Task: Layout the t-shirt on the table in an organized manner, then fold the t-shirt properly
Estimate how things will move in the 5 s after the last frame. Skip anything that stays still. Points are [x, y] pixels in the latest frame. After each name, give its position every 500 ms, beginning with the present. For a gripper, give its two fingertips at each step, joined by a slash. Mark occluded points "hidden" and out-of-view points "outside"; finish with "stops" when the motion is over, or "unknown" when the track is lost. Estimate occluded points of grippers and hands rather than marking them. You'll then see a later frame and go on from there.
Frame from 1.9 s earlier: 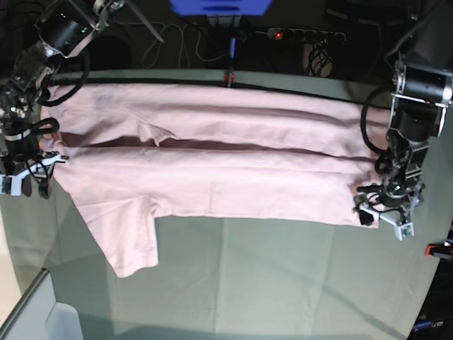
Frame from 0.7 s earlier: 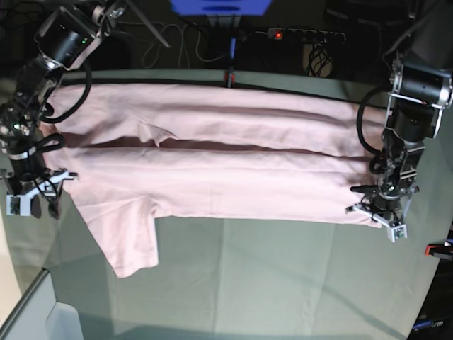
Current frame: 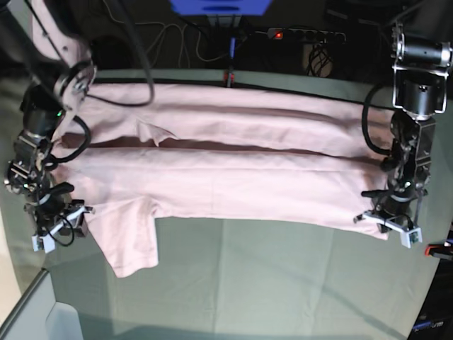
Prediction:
pink t-shirt: [208, 161] [208, 161] [208, 161] [212, 168] [215, 178] [217, 176] [214, 159] [216, 151] [214, 147] stops
robot's left gripper: [383, 227]/[383, 228] [382, 224]/[381, 224] [382, 223]/[382, 224] [383, 227]/[382, 227] [384, 258]/[383, 259] [396, 260]/[395, 260] [390, 231]/[389, 231] [404, 193]/[403, 193] [398, 172]/[397, 172] [396, 154]/[395, 154] [395, 148]/[395, 149]
robot's right gripper: [84, 230]/[70, 228] [96, 210]/[78, 207] [100, 199]/[92, 199] [82, 222]/[81, 222] [62, 249]/[61, 249] [69, 234]/[68, 234] [73, 208]/[72, 208] [72, 168]/[71, 168] [75, 138]/[74, 138] [67, 128]/[66, 128] [83, 112]/[82, 112]

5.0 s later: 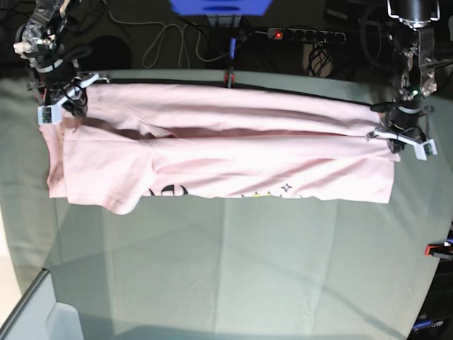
robot's left gripper: [395, 148]/[395, 149] [400, 139]/[382, 147] [401, 138]/[380, 148] [401, 138]/[380, 148] [401, 138]/[380, 148] [401, 138]/[381, 148] [402, 138]/[381, 148] [416, 140]/[391, 155] stops
robot's right gripper: [83, 112]/[82, 112] [70, 153]/[57, 154] [82, 190]/[63, 191] [79, 176]/[69, 176] [68, 168]/[67, 169] [54, 146]/[53, 146] [66, 129]/[61, 128] [67, 121]/[51, 120] [57, 137]/[38, 134] [106, 135]/[86, 134] [108, 134]/[88, 134]

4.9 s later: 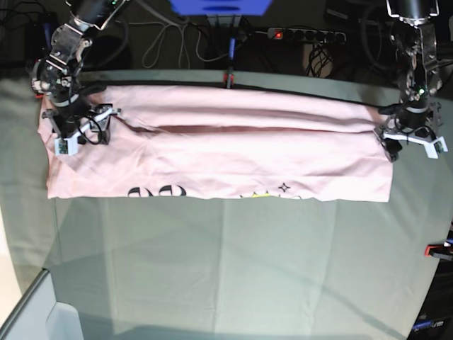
pink t-shirt: [215, 144] [215, 144] [215, 144] [214, 144] [196, 144] [176, 144] [169, 143] [164, 142] stops
robot's left gripper: [417, 143]/[391, 157] [417, 144]/[391, 159] [399, 144]/[373, 156] [382, 152]/[380, 153] [324, 164]/[321, 165] [228, 159]/[224, 158] [196, 161]/[192, 160] [179, 150]/[176, 149] [180, 164]/[156, 154] [211, 150]/[190, 141] [157, 125]/[144, 113]
robot's right gripper: [108, 134]/[88, 133] [108, 134]/[88, 134] [108, 133]/[88, 132] [108, 133]/[88, 132] [108, 133]/[88, 133] [108, 133]/[88, 133] [108, 133]/[88, 132] [108, 133]/[88, 133] [106, 133]/[85, 133] [92, 147]/[70, 147] [49, 161]/[29, 155]

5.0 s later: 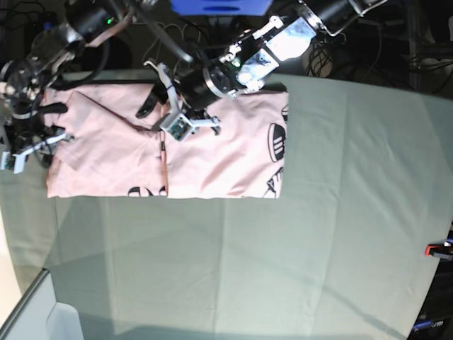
pink t-shirt: [166, 142] [166, 142] [166, 142] [165, 141] [162, 141] [182, 143] [204, 143] [220, 145] stops
robot's left gripper: [157, 125]/[144, 113] [271, 171]/[254, 166] [367, 182]/[353, 185] [366, 179]/[352, 182] [367, 178]/[354, 182] [393, 172]/[380, 177] [407, 141]/[395, 147] [417, 128]/[405, 134] [414, 136]/[402, 142] [410, 137]/[398, 143] [410, 144]/[398, 149]
robot's right gripper: [49, 161]/[29, 155] [51, 154]/[32, 147] [64, 151]/[45, 144] [55, 147]/[54, 147] [45, 152]/[44, 151] [104, 161]/[102, 162] [232, 152]/[231, 153] [273, 176]/[272, 177] [273, 158]/[271, 159] [286, 168]/[268, 181] [234, 126]/[221, 134]

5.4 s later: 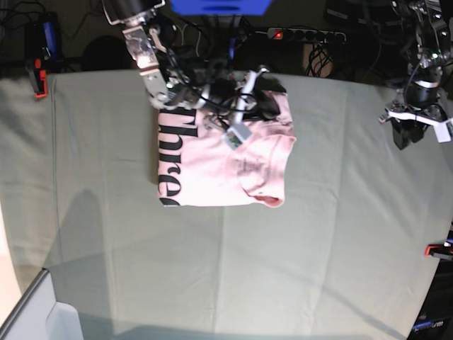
pink t-shirt: [223, 147] [223, 147] [222, 146] [218, 155] [172, 141] [156, 142] [156, 148] [157, 153] stops
robot's left gripper: [412, 140]/[400, 146] [381, 155]/[346, 168] [280, 140]/[242, 142] [257, 146]/[251, 146] [185, 167]/[183, 161] [159, 173]/[159, 167] [163, 175]/[164, 167] [164, 226]/[162, 204] [173, 254]/[166, 231] [359, 193]/[338, 186] [390, 138]/[368, 135]
robot's right gripper: [275, 108]/[272, 111] [248, 100]/[245, 103] [143, 125]/[139, 126] [85, 119]/[81, 119] [25, 103]/[21, 102] [19, 89]/[15, 88] [23, 94]/[20, 93] [20, 99]/[16, 98] [34, 109]/[30, 108] [110, 128]/[106, 128] [110, 107]/[106, 107]

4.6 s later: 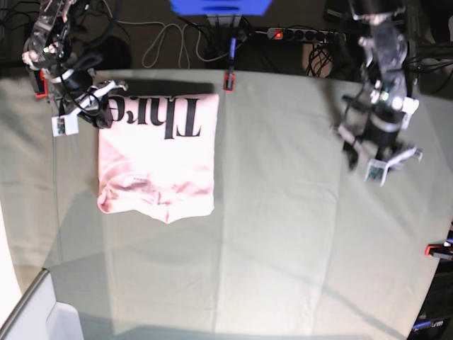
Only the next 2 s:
robot's left gripper: [374, 172]/[353, 166] [384, 127]/[363, 124] [344, 50]/[342, 50] [301, 31]/[301, 31] [285, 27]/[285, 27]
robot's right gripper: [110, 122]/[106, 123] [111, 100]/[107, 100] [62, 79]/[58, 78] [136, 14]/[134, 14] outside

